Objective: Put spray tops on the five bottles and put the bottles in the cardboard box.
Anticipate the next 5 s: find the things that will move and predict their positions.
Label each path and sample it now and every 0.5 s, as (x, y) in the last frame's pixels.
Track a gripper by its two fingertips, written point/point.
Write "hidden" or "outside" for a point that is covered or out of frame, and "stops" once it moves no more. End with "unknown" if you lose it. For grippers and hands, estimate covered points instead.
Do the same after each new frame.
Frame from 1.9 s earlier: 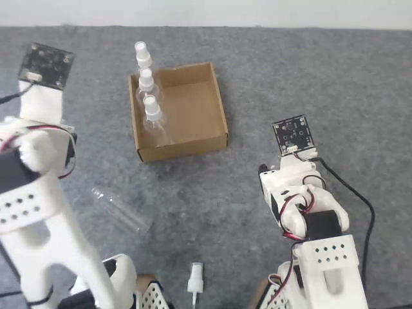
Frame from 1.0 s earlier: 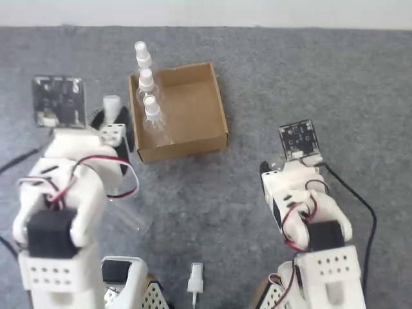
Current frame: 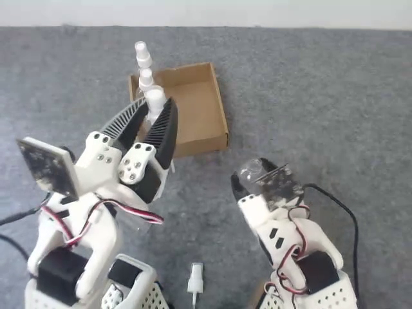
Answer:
white spray top: (159, 113) (185, 113) (206, 123) (215, 128) (217, 128) (218, 129) (213, 125) (222, 135) (212, 133) (218, 137) (222, 138)
clear plastic bottle: (256, 184) (239, 192) (232, 198) (229, 200) stops
left gripper: (148, 97)/(172, 97) (174, 98)/(198, 97) (196, 106)/(218, 109) (206, 110)/(228, 113) (209, 110)/(230, 114) (211, 110)/(232, 114) (206, 107)/(227, 109) (216, 117)/(237, 121) (205, 115)/(227, 119) (211, 119)/(232, 124) (216, 120)/(237, 125)
right gripper: (234, 173)/(261, 158) (218, 188)/(241, 168) (210, 193)/(231, 171) (207, 196)/(227, 172) stops

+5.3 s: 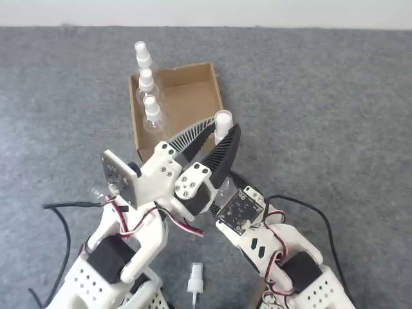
white spray top: (223, 136) (225, 141) (224, 144) (225, 162) (226, 173) (226, 173) stops
clear plastic bottle: (229, 199) (229, 199) (231, 197) (233, 195) stops
left gripper: (217, 118)/(238, 123) (219, 124)/(239, 129) (218, 126)/(238, 132) (216, 133)/(240, 142) (212, 137)/(242, 149) (212, 139)/(239, 150) (215, 140)/(233, 149) (217, 142)/(227, 148) (212, 139)/(223, 144) (223, 145)/(233, 151) (208, 131)/(219, 137)
right gripper: (207, 195)/(227, 171) (207, 195)/(228, 171) (210, 193)/(231, 169) (213, 191)/(233, 168) (214, 191)/(234, 167) (214, 190)/(235, 167) (214, 189)/(235, 167) (214, 189)/(236, 166) (214, 187)/(236, 165) (215, 188)/(237, 167) (215, 189)/(237, 169)

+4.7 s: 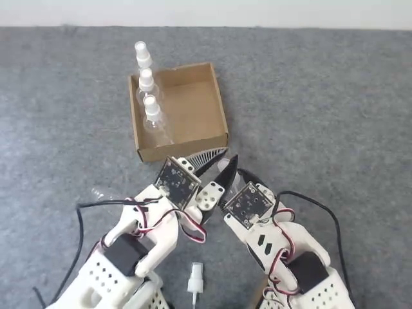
white spray top: (229, 174) (229, 174) (229, 175) (230, 174) (228, 168) (232, 161) (248, 144) (222, 101) (208, 75) (202, 62) (201, 56)
clear plastic bottle: (236, 193) (235, 193) (235, 193) (235, 192) (231, 184) (232, 174) (243, 149) (221, 115) (209, 94) (204, 82) (203, 77)
left gripper: (229, 147)/(238, 154) (194, 120)/(206, 126) (111, 114)/(125, 112) (77, 144)/(92, 142) (80, 144)/(95, 142) (79, 142)/(93, 138) (79, 142)/(93, 138) (79, 142)/(92, 138) (77, 142)/(91, 138) stops
right gripper: (215, 189)/(237, 169) (216, 189)/(237, 169) (216, 190)/(236, 168) (215, 187)/(239, 168) (210, 179)/(235, 160) (213, 171)/(239, 152) (223, 147)/(259, 131) (201, 111)/(233, 95) (190, 89)/(219, 74) (187, 77)/(214, 64) (186, 70)/(212, 58)

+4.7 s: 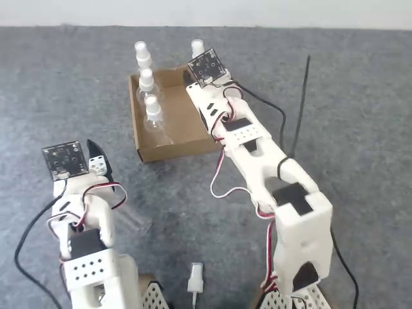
left gripper: (75, 143)/(88, 139) (75, 143)/(88, 139) (75, 143)/(88, 139) (75, 143)/(88, 139) (75, 143)/(88, 139) (75, 143)/(88, 139) (75, 143)/(88, 139) (75, 143)/(88, 139) (75, 143)/(88, 139) (62, 150)/(75, 144) (46, 158)/(59, 149)
right gripper: (185, 71)/(212, 60) (186, 69)/(213, 57) (188, 67)/(213, 54) (189, 68)/(218, 53) (187, 72)/(219, 56) (182, 79)/(213, 62) (184, 78)/(215, 61) (188, 78)/(220, 62) (193, 74)/(227, 57) (194, 99)/(227, 80) (194, 131)/(225, 111)

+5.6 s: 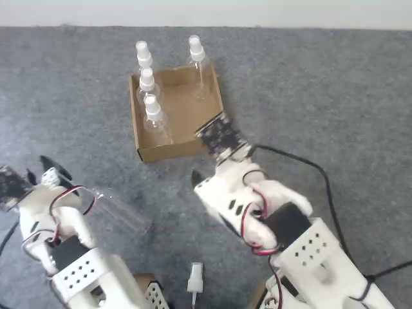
clear plastic bottle: (122, 211) (122, 211) (122, 211) hidden hidden hidden hidden (147, 211) hidden hidden hidden
left gripper: (26, 169)/(40, 156) (0, 187)/(8, 170) (0, 219)/(0, 201) (0, 224)/(0, 206) (0, 229)/(0, 211) (0, 233)/(0, 216) stops
right gripper: (194, 171)/(223, 149) (163, 193)/(187, 169) (138, 210)/(155, 184) (129, 215)/(146, 189) (121, 220)/(137, 193) (115, 224)/(130, 198) (119, 224)/(132, 202) (132, 223)/(145, 203) (160, 222)/(175, 203) (197, 218)/(216, 202) (244, 206)/(266, 194)

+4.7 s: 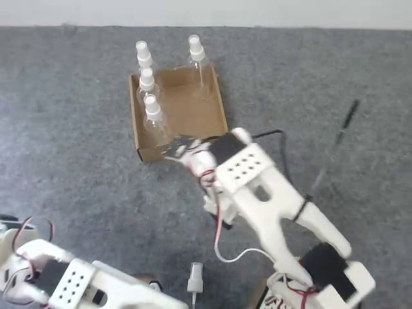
clear plastic bottle: hidden (287, 192) (289, 197) hidden hidden hidden (286, 207) (288, 206) (289, 205) stops
left gripper: (0, 233)/(0, 216) (0, 233)/(0, 216) (0, 233)/(0, 216) (0, 233)/(0, 216) (0, 233)/(0, 216) (0, 233)/(0, 216) (0, 227)/(0, 210) (0, 216)/(0, 200) (31, 201)/(36, 190) (78, 184)/(90, 180) (113, 177)/(127, 178)
right gripper: (218, 214)/(238, 200) (267, 200)/(290, 189) (276, 202)/(300, 192) (276, 204)/(300, 194) (267, 210)/(290, 197) (268, 217)/(291, 205) (269, 206)/(293, 198) (271, 200)/(297, 193) (274, 198)/(299, 192) (276, 197)/(301, 192) (277, 196)/(303, 192)

